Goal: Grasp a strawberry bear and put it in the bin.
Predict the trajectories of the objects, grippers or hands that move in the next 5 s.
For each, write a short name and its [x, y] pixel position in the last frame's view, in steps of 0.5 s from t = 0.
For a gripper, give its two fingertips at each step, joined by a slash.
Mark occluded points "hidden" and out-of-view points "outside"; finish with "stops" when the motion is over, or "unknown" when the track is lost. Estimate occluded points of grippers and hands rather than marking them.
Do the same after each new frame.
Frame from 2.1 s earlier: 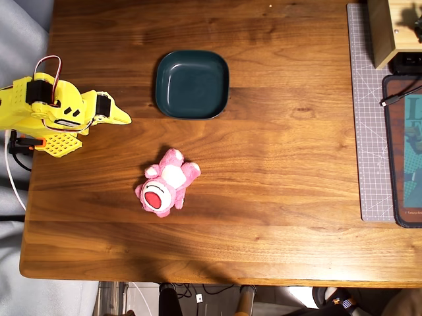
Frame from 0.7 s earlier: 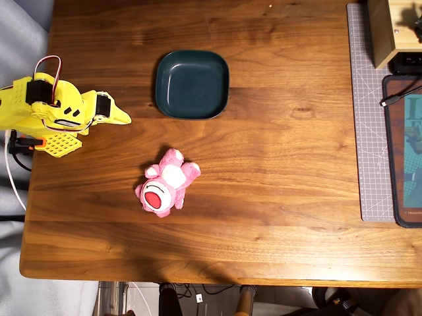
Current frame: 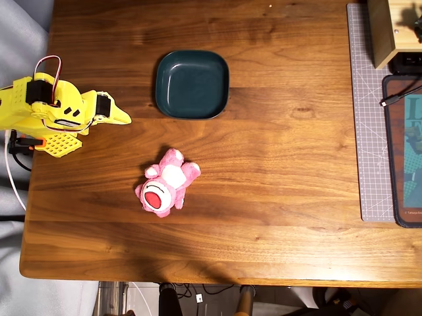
pink plush bear: [167, 184] [167, 184] [167, 184] [167, 184] [167, 184] [167, 184] [167, 184] [167, 184] [167, 184] [169, 184] [164, 156]
yellow gripper: [131, 120]/[129, 121] [132, 120]/[129, 121] [132, 120]/[129, 121] [145, 135]/[136, 133] [158, 149]/[143, 144] [171, 163]/[150, 155] [178, 170]/[150, 160] [185, 176]/[150, 164] [194, 187]/[151, 172] [187, 194]/[159, 180] [178, 164]/[156, 154]

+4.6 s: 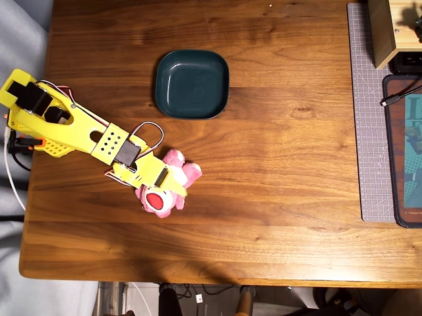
pink plush bear: [169, 184] [162, 148] [156, 113] [167, 80] [185, 66] [188, 77] [190, 85] [197, 83] stops
yellow gripper: [186, 195]/[161, 181] [176, 156]/[155, 148] [166, 117]/[149, 114] [177, 81]/[159, 83] [194, 65]/[175, 69] [206, 69]/[179, 74] [207, 74]/[175, 79] [170, 91]/[150, 92] [128, 118]/[115, 118] [129, 124]/[123, 124] [130, 125]/[127, 125]

